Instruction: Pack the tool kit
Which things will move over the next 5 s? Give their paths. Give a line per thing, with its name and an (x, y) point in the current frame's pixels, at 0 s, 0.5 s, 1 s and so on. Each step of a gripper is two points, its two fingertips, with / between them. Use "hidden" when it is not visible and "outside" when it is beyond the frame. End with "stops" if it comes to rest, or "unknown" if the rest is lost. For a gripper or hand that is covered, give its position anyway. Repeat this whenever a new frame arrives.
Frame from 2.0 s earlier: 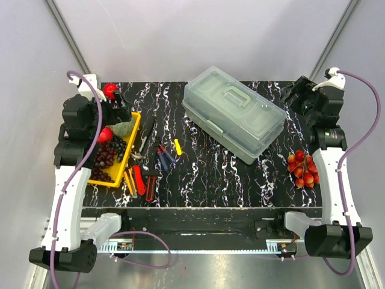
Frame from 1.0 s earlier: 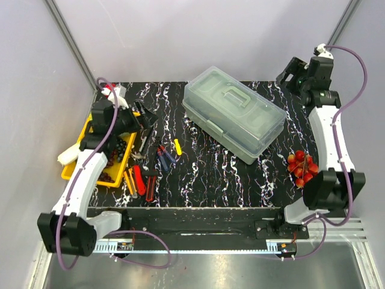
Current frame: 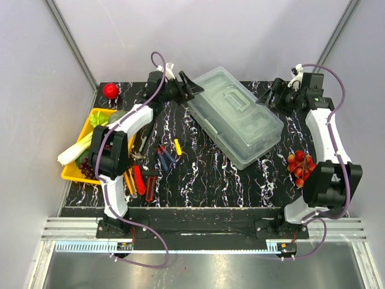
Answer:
robot's left gripper: (195, 96)/(204, 89) (203, 97)/(212, 91) (185, 105)/(197, 97) (191, 126)/(194, 114) (203, 127)/(204, 116) (209, 131)/(210, 119) (209, 128)/(209, 117) (209, 126)/(209, 118) (208, 126)/(209, 118) (206, 127)/(209, 119) (204, 128)/(210, 117)
robot's right gripper: (257, 102)/(271, 110) (257, 114)/(272, 123) (261, 99)/(278, 104) (238, 104)/(255, 105) (232, 110)/(249, 112) (236, 112)/(252, 114) stops

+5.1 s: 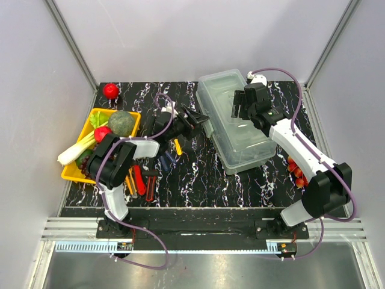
green toolbox with clear lid: (236, 122) (236, 122) (236, 122) (236, 122) (236, 122) (234, 121) (230, 120) (228, 119) stops
robot's left gripper: (202, 129)/(209, 117) (196, 133)/(205, 122) (196, 131)/(205, 120) (187, 135)/(199, 125) (181, 121)/(195, 114) (179, 121)/(194, 114) (184, 112)/(199, 106) (191, 114)/(205, 109) (195, 109)/(210, 104) (196, 113)/(211, 107) (197, 113)/(211, 107)
robot's right gripper: (235, 112)/(252, 113) (235, 112)/(252, 113) (235, 111)/(253, 113) (236, 113)/(253, 115) (241, 104)/(254, 113) (237, 102)/(248, 112) (234, 101)/(243, 110) (233, 103)/(240, 109) (235, 102)/(243, 109) (236, 99)/(244, 106) (235, 101)/(241, 106)

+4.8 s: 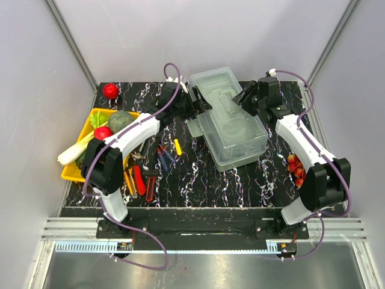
robot's left gripper: (197, 113)/(211, 107) (197, 113)/(211, 107) (197, 114)/(211, 108) (194, 114)/(209, 108) (173, 107)/(189, 101) (172, 133)/(186, 127) (184, 139)/(196, 133) (186, 136)/(197, 131) (187, 135)/(198, 130) (188, 133)/(201, 130) (190, 128)/(205, 127)
robot's right gripper: (234, 100)/(242, 106) (236, 103)/(239, 105) (230, 101)/(234, 104) (229, 103)/(229, 104) (230, 102)/(230, 102) (231, 100)/(231, 100) (234, 99)/(234, 99) (238, 100)/(238, 100) (240, 98)/(242, 101) (247, 88)/(260, 96) (221, 99)/(240, 93)

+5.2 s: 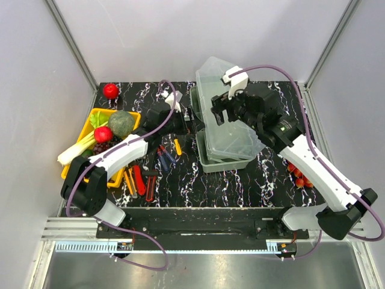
robot's left gripper: (191, 126)/(206, 125) (196, 120)/(212, 120) (202, 117)/(217, 117) (202, 117)/(218, 117) (203, 117)/(218, 117) (204, 116)/(219, 115) (206, 117)/(220, 116) (198, 117)/(211, 113) (189, 114)/(202, 109) (185, 135)/(198, 129) (190, 150)/(200, 145)
robot's right gripper: (213, 109)/(232, 97) (215, 110)/(237, 98) (218, 110)/(241, 99) (215, 115)/(236, 101) (217, 126)/(237, 112) (220, 134)/(239, 119) (225, 130)/(241, 117) (227, 118)/(242, 108) (230, 115)/(247, 107) (240, 118)/(262, 112) (249, 118)/(272, 117)

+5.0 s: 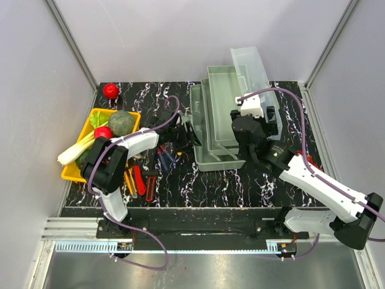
green toolbox with clear lid: (233, 111) (237, 113) (238, 115) (240, 118) (242, 122) (242, 122) (241, 120) (239, 113) (238, 110) stops
robot's left gripper: (190, 150)/(200, 145) (190, 150)/(200, 145) (185, 150)/(196, 144) (186, 148)/(194, 144) (188, 148)/(194, 145) (188, 147)/(194, 144) (188, 147)/(194, 144) (181, 142)/(192, 135) (162, 131)/(177, 123) (145, 156)/(159, 152) (150, 160)/(157, 158)
robot's right gripper: (248, 118)/(271, 116) (258, 120)/(283, 122) (265, 133)/(287, 140) (271, 136)/(293, 147) (266, 129)/(291, 137) (243, 121)/(264, 124) (255, 126)/(255, 126) (255, 113)/(256, 113) (247, 94)/(267, 97) (236, 99)/(254, 99) (236, 106)/(254, 105)

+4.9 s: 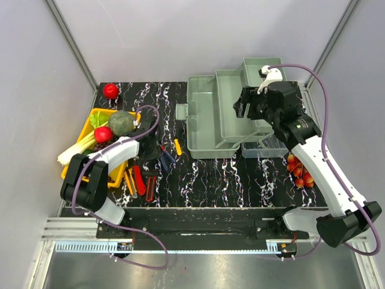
black rubber mallet: (152, 158) (151, 152) (168, 131) (195, 109) (204, 117) (206, 126) (209, 129) stops
robot's left gripper: (149, 160)/(157, 158) (151, 158)/(151, 158) (154, 126)/(154, 126) (197, 113)/(197, 113) (205, 118)/(205, 118) (204, 127)/(208, 126) (197, 113)/(208, 112) (148, 102)/(169, 99) (142, 124)/(160, 125) (146, 125)/(156, 125) (143, 131)/(151, 131)
robot's right gripper: (235, 105)/(253, 105) (239, 106)/(258, 106) (239, 106)/(259, 106) (247, 108)/(268, 108) (252, 112)/(273, 114) (251, 113)/(272, 114) (250, 112)/(271, 114) (248, 110)/(269, 113) (243, 111)/(263, 114) stops

